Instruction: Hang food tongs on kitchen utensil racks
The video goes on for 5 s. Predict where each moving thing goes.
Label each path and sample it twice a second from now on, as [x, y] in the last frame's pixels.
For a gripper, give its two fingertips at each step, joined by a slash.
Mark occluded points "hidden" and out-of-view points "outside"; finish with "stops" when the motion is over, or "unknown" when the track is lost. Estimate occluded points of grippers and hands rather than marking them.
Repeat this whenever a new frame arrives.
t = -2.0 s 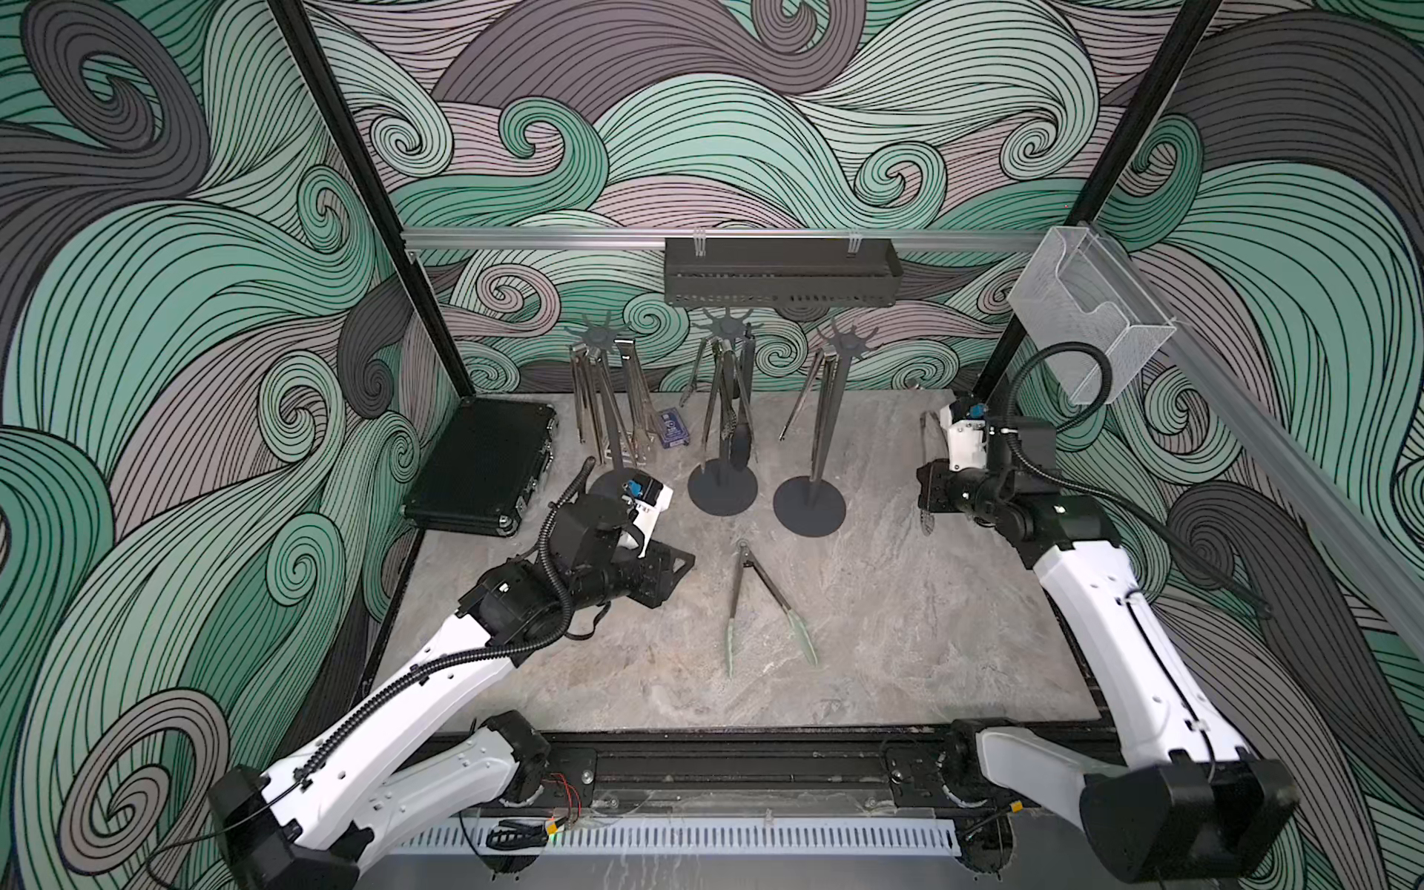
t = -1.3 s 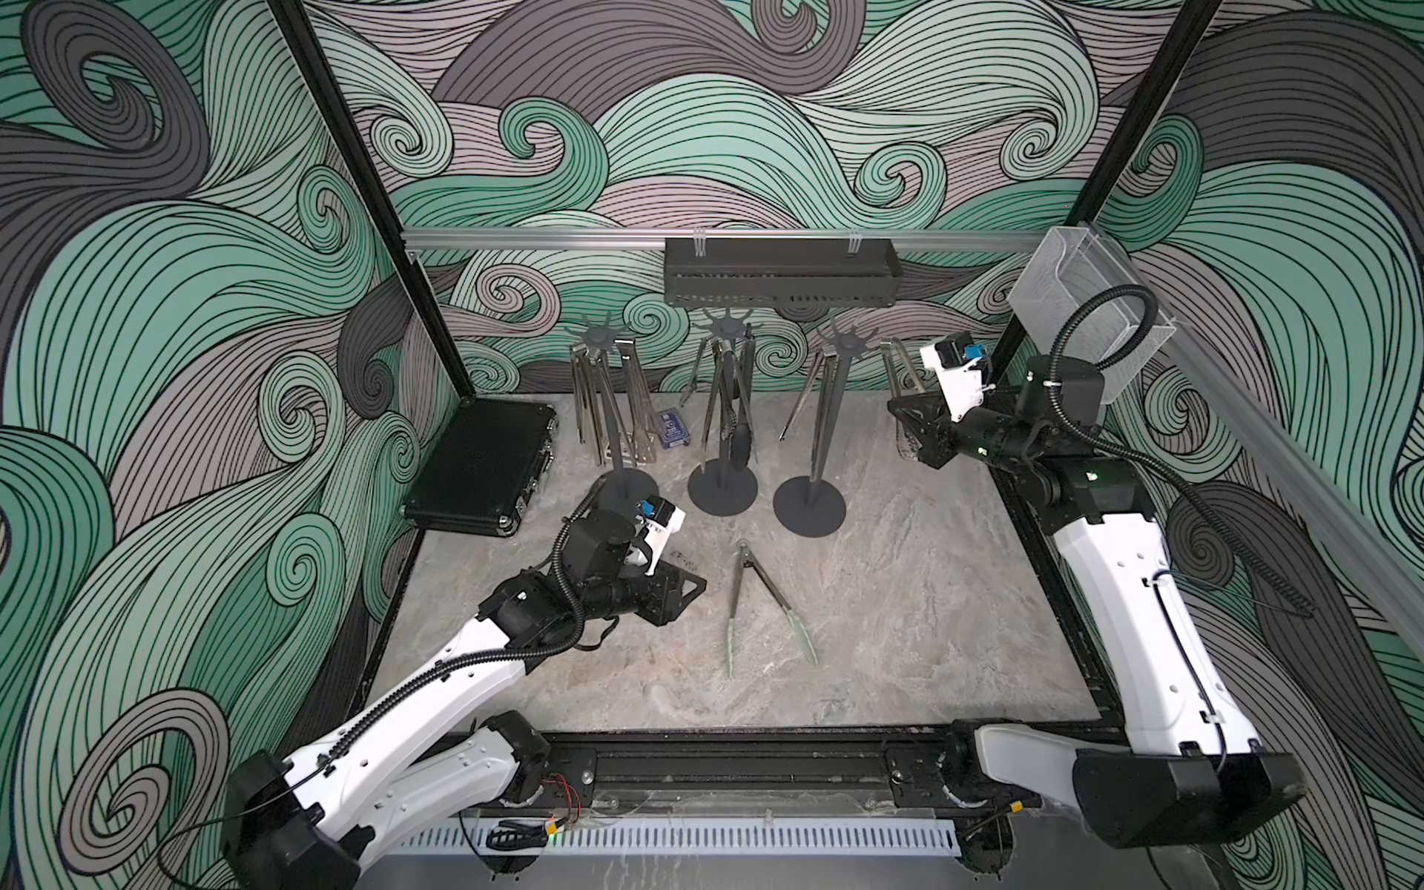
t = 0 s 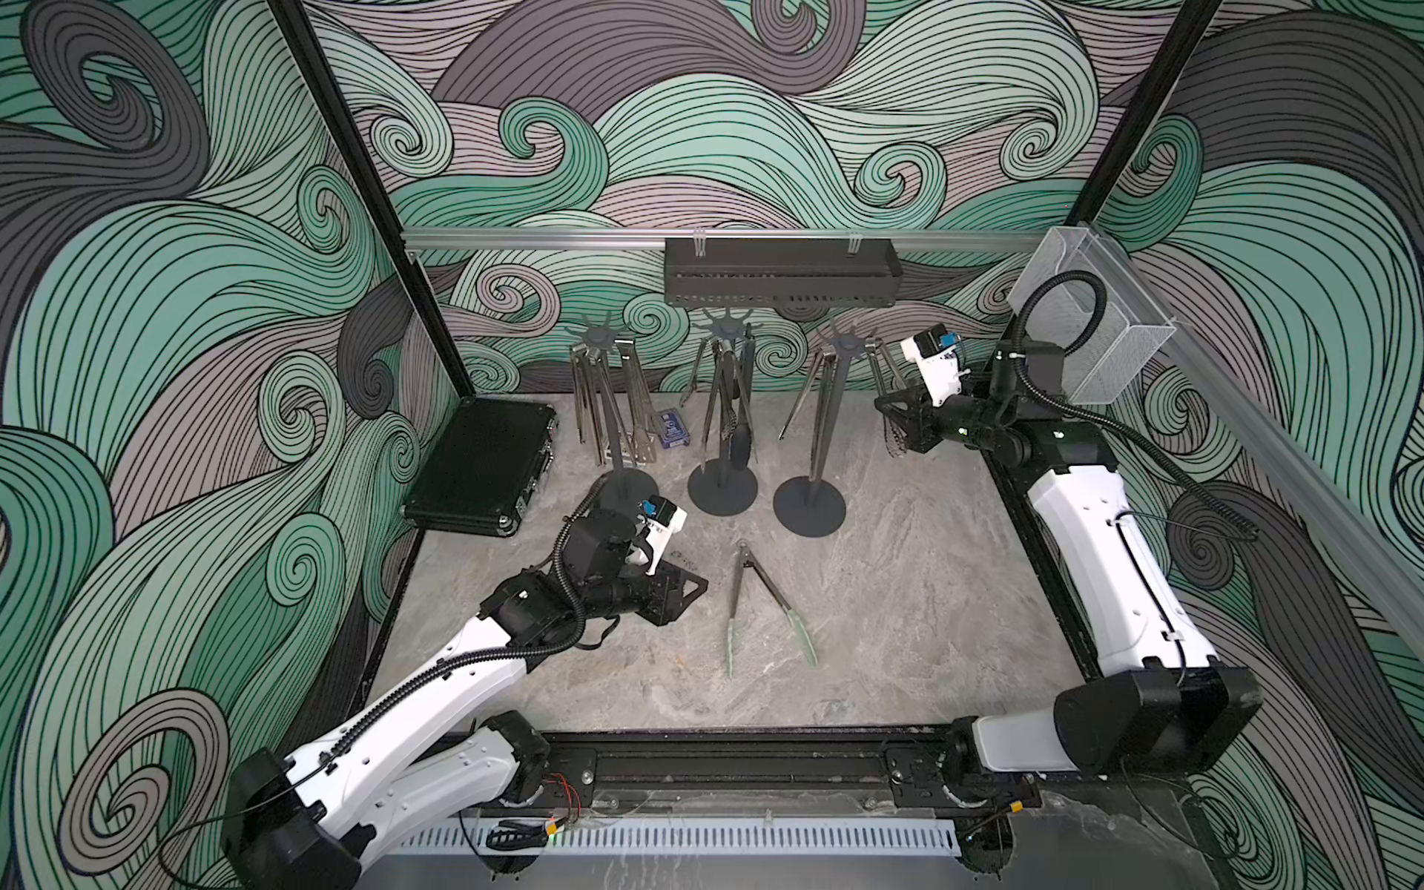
steel tongs: [888, 396] [881, 405] [851, 392] stops
green-tipped tongs: [759, 610] [759, 610] [759, 610] [759, 610] [759, 610] [758, 610] [755, 614] [752, 618] [776, 588] [837, 498] [839, 453]
robot's left gripper: [686, 576]/[706, 585] [686, 576]/[706, 585] [685, 576]/[706, 586] [690, 605]/[714, 617] [721, 617]/[748, 628] [723, 603]/[749, 615] [730, 607]/[739, 612] [718, 605]/[723, 608] [740, 572]/[746, 577] [798, 478]/[805, 483] [797, 439]/[804, 443]
robot's right gripper: [878, 403]/[879, 402] [873, 411]/[874, 410] [869, 419]/[880, 414] [884, 434]/[911, 427] [916, 478]/[948, 484] [914, 495]/[946, 502] [912, 496]/[944, 502] [915, 495]/[948, 501] [919, 500]/[952, 506] stops

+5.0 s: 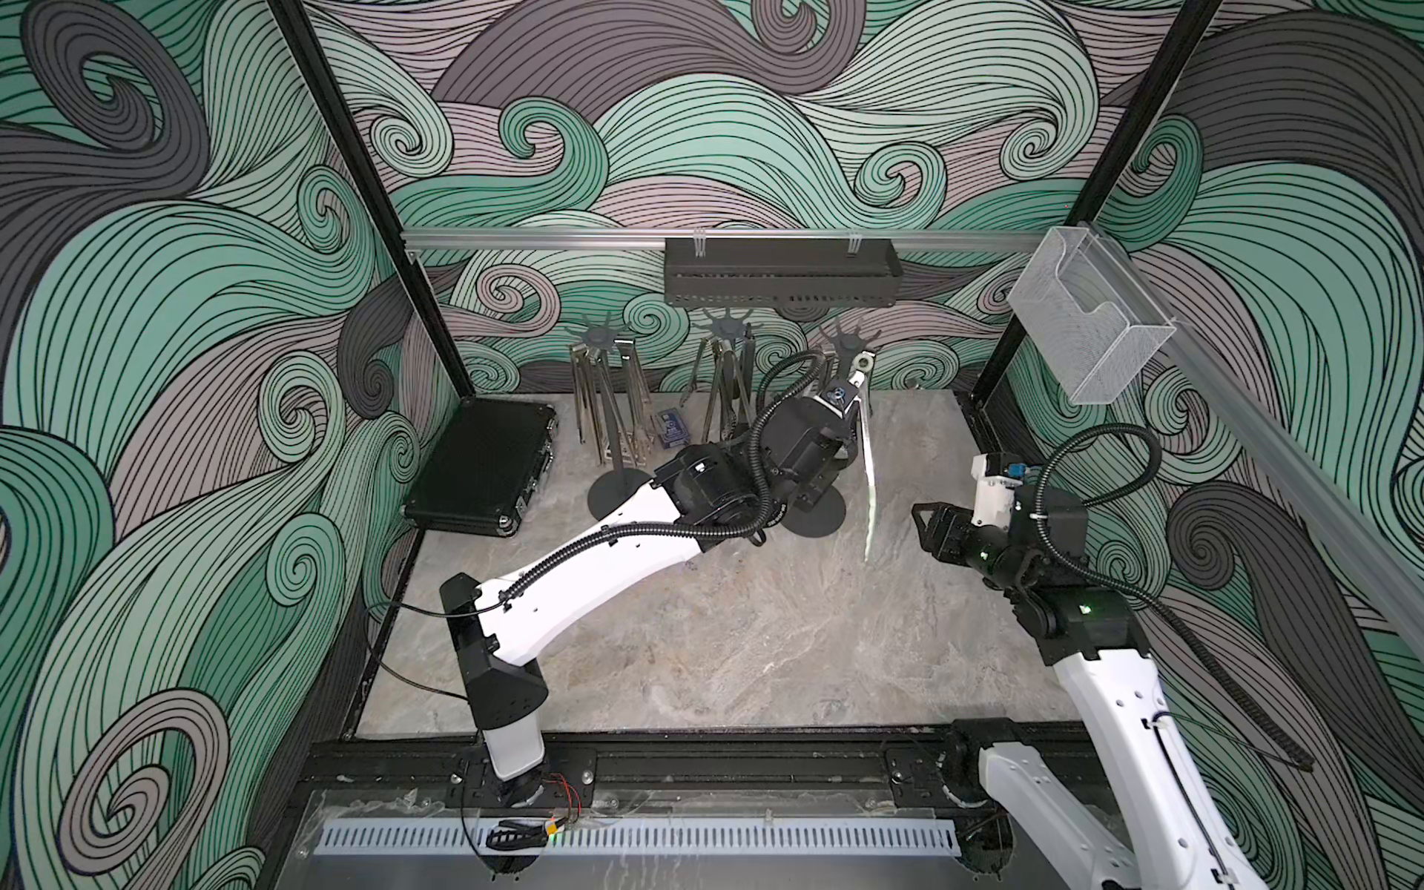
green-tipped tongs: [841, 454] [823, 441] [821, 441] [824, 443] [826, 447] [828, 447] [830, 426] [825, 422] stops
robot's left gripper: [799, 439]/[806, 444] [784, 431]/[791, 435] [783, 431]/[789, 435] [788, 438]/[794, 442] [792, 440]/[798, 444] [794, 444]/[802, 450] [791, 450]/[805, 459] [796, 445]/[814, 456] [751, 442]/[789, 465] [463, 437]/[536, 424] [455, 532]/[512, 511]

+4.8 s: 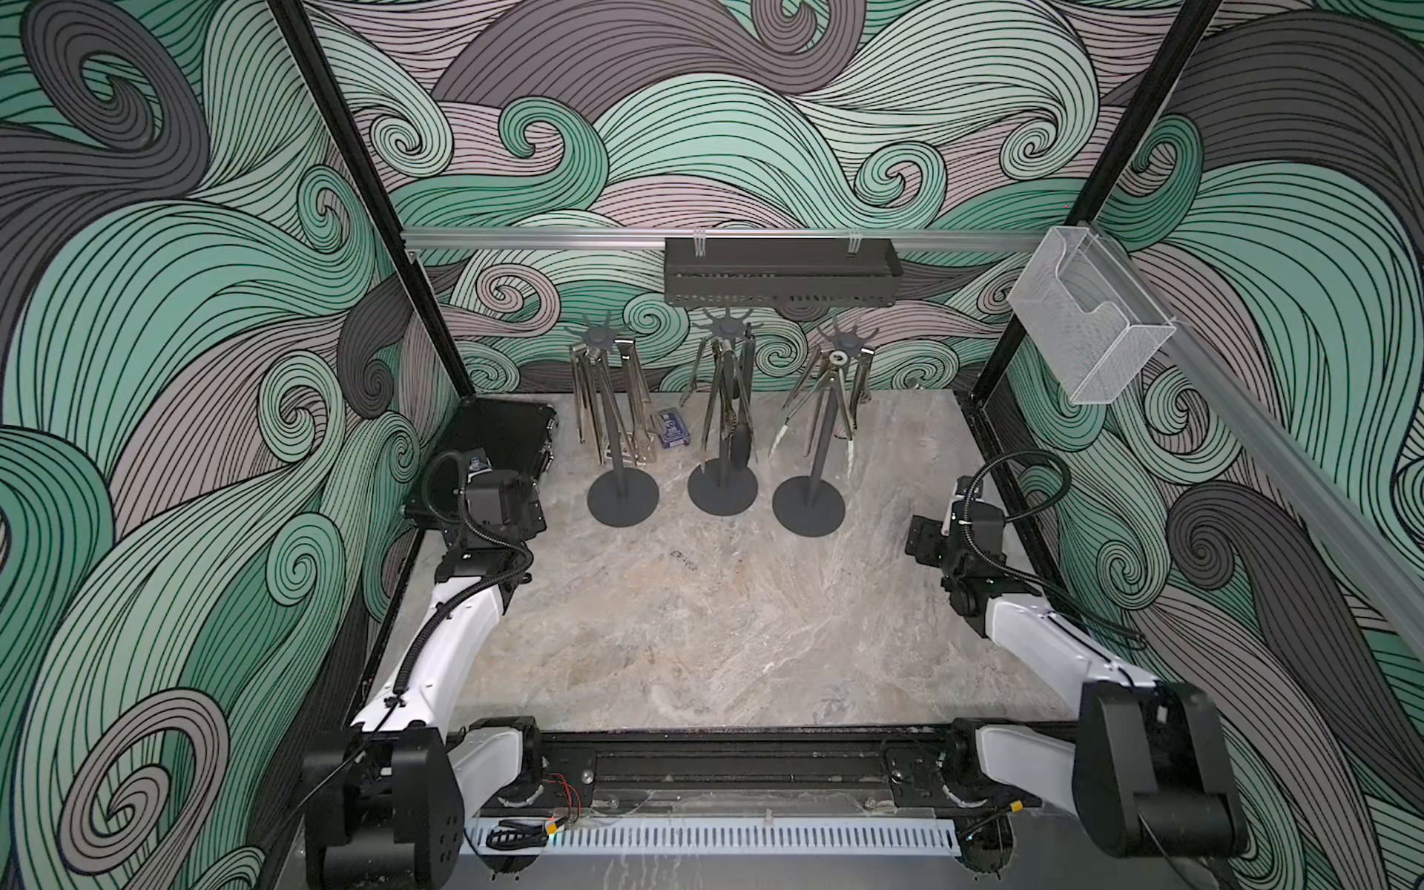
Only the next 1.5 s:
robot's left gripper: [457, 519]/[517, 500] [482, 546]/[533, 528] [519, 517]/[570, 511] [522, 519]/[573, 513]
robot's right gripper: [916, 522]/[967, 532] [891, 516]/[939, 520] [879, 507]/[930, 505] [876, 508]/[927, 505]

